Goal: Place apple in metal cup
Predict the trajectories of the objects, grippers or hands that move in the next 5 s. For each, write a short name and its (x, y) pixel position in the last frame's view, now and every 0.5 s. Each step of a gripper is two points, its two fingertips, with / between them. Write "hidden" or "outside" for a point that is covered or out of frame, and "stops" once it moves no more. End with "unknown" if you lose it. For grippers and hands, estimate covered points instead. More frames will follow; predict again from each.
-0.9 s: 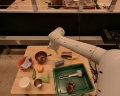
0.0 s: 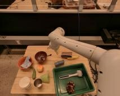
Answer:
red-yellow apple: (40, 68) (40, 68) (40, 68) (40, 68) (40, 68) (40, 68) (41, 68) (41, 68) (42, 67) (42, 67) (43, 66)
robot's right gripper: (57, 53)/(47, 49) (57, 53)/(47, 49) (57, 53)/(47, 49) (56, 54)/(47, 49) (51, 60)/(42, 57) (48, 65)/(37, 62) (46, 67)/(36, 66) (46, 69)/(35, 68) (46, 69)/(35, 68) (46, 68)/(36, 66) (46, 65)/(36, 64)

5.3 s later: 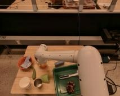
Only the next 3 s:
red-yellow apple: (43, 65) (43, 65) (40, 69) (38, 76) (38, 79) (38, 80) (38, 81)
robot's right gripper: (46, 65)/(37, 64) (44, 65)/(38, 65) (41, 68)/(35, 68) (40, 77)/(32, 78) (39, 77)/(31, 78) (42, 79)/(30, 81) (44, 79)/(27, 82)

